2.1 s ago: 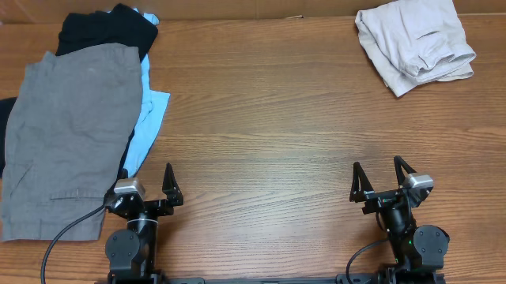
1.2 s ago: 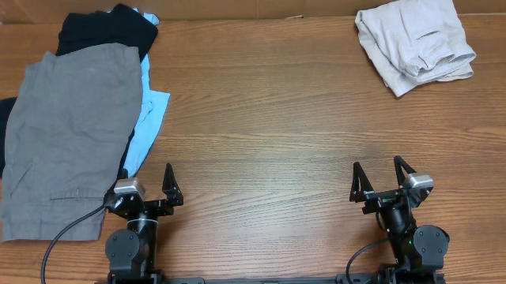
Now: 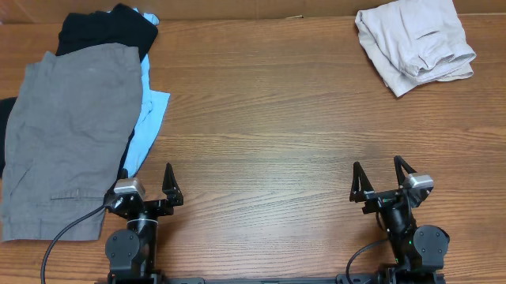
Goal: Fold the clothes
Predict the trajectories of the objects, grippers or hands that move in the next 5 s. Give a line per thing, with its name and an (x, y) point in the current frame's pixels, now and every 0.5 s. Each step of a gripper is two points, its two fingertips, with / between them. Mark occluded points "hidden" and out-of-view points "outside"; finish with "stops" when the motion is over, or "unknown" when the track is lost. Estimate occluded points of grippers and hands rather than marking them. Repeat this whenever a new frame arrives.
robot's left gripper: (128, 170)/(168, 165) (126, 170)/(166, 164) (126, 166)/(169, 163) (128, 139)/(172, 139) (149, 108)/(189, 111) (131, 81)/(171, 82) (45, 106)/(78, 93) (26, 128)/(53, 119) (8, 142)/(32, 134) (31, 141)/(39, 138) (39, 102)/(39, 102)
robot's right gripper: (356, 164)/(394, 158) (356, 163)/(395, 156) (353, 165)/(391, 154) (358, 143)/(398, 133) (347, 120)/(382, 120) (328, 122)/(355, 122) (322, 127)/(349, 127) (313, 133)/(340, 131) stops

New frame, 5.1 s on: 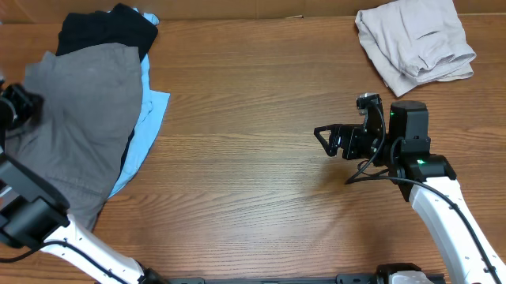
grey shorts: (70, 138) (102, 132) (164, 118) (226, 129) (245, 135) (254, 138) (255, 138) (255, 138) (257, 142) (260, 151) (260, 157)
robot's left gripper: (44, 96)/(44, 96) (163, 64)/(163, 64) (294, 97)/(294, 97) (349, 139)/(349, 139) (366, 151)/(375, 161) (280, 26)/(317, 39) (162, 18)/(200, 15) (162, 23)/(200, 22) stops
robot's right gripper: (315, 132)/(341, 131) (328, 120)/(357, 122) (389, 96)/(421, 110) (421, 93)/(453, 112) (466, 82)/(497, 106) (461, 79)/(492, 100) (325, 99)/(357, 96) (273, 130)/(298, 116) (281, 133)/(288, 129) (295, 162)/(297, 161) (288, 164)/(299, 161)

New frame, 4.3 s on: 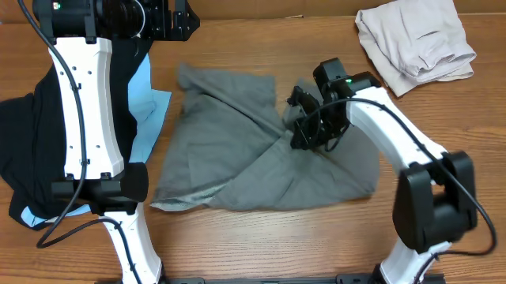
grey shorts: (260, 148) (260, 155) (260, 161) (260, 161) (260, 161) (261, 156) (263, 148) (264, 142) stops
robot's left gripper: (160, 24)/(198, 23) (160, 24)/(198, 23) (160, 24)/(198, 23) (159, 24)/(198, 23) (161, 29)/(199, 28) (164, 35)/(201, 34) (163, 30)/(200, 31) (163, 28)/(200, 28) (161, 27)/(198, 29) (146, 28)/(183, 27) (146, 30)/(183, 29)
robot's right gripper: (294, 147)/(294, 147) (290, 165)/(299, 162) (280, 172)/(292, 167) (283, 173)/(295, 167) (300, 154)/(318, 152) (292, 157)/(314, 156) (294, 107)/(317, 107) (304, 69)/(340, 72) (293, 117)/(326, 116) (262, 151)/(287, 150) (268, 158)/(290, 158)

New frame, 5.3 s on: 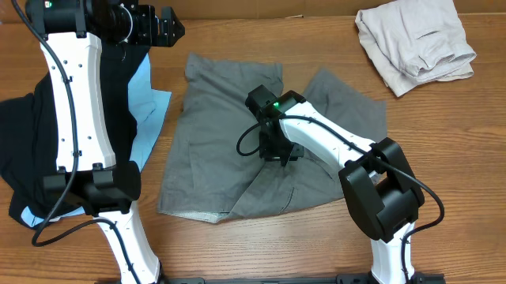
grey shorts: (264, 142) (264, 142) (264, 144) (267, 153) (270, 159) stops
robot's left gripper: (146, 32)/(183, 31) (145, 32)/(182, 31) (144, 33)/(181, 32) (142, 33)/(180, 32) (142, 31)/(180, 31) (168, 36)/(203, 40) (175, 44)/(208, 47) stops
robot's right gripper: (276, 159)/(285, 158) (295, 163)/(295, 163) (300, 191)/(300, 191) (277, 244)/(308, 246) (287, 152)/(318, 163) (346, 87)/(369, 98) (333, 84)/(353, 89) (320, 92)/(336, 95) (316, 74)/(333, 78) (324, 57)/(359, 66) (372, 94)/(399, 108)

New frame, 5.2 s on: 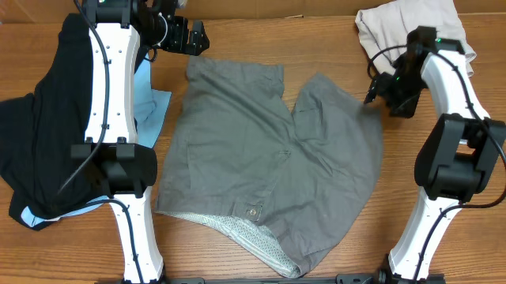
grey shorts: (269, 159) (269, 158) (271, 147) (284, 129) stops
robot's left gripper: (174, 41)/(208, 44) (174, 41)/(208, 44) (174, 37)/(208, 40) (174, 36)/(208, 40) (168, 41)/(202, 43) (150, 43)/(190, 47) (167, 81)/(205, 80) (173, 85)/(213, 85) (173, 79)/(214, 78) stops
robot's right gripper: (364, 105)/(387, 115) (367, 109)/(371, 110) (379, 44)/(380, 44) (363, 25)/(394, 36) (337, 63)/(373, 75) (335, 99)/(376, 111) (312, 159)/(352, 175) (292, 186)/(323, 199) (305, 192)/(331, 205) (319, 191)/(338, 201) (317, 185)/(335, 194)

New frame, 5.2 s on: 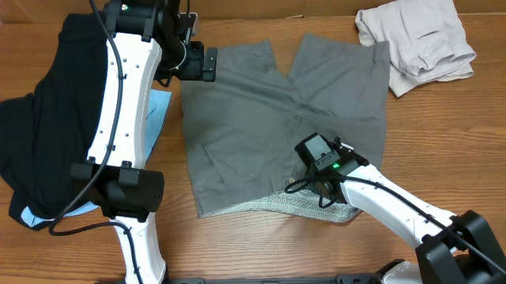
grey shorts: (284, 129) (284, 129) (286, 148) (290, 167) (291, 171) (292, 169) (294, 156) (287, 141) (270, 142) stops
robot's left gripper: (173, 76)/(214, 76) (173, 73)/(214, 73) (172, 72)/(212, 72) (169, 71)/(210, 72) (171, 59)/(212, 64) (179, 55)/(217, 62) (181, 47)/(219, 55) (181, 44)/(219, 52) (182, 44)/(219, 52) (182, 42)/(219, 51) (191, 34)/(227, 49)
robot's right gripper: (314, 181)/(330, 187) (321, 187)/(321, 187) (321, 215)/(321, 215) (310, 243)/(338, 252) (322, 165)/(356, 184) (356, 148)/(383, 173) (352, 107)/(379, 124) (323, 79)/(353, 88) (273, 93)/(304, 92) (274, 98)/(307, 99) (330, 66)/(364, 80)

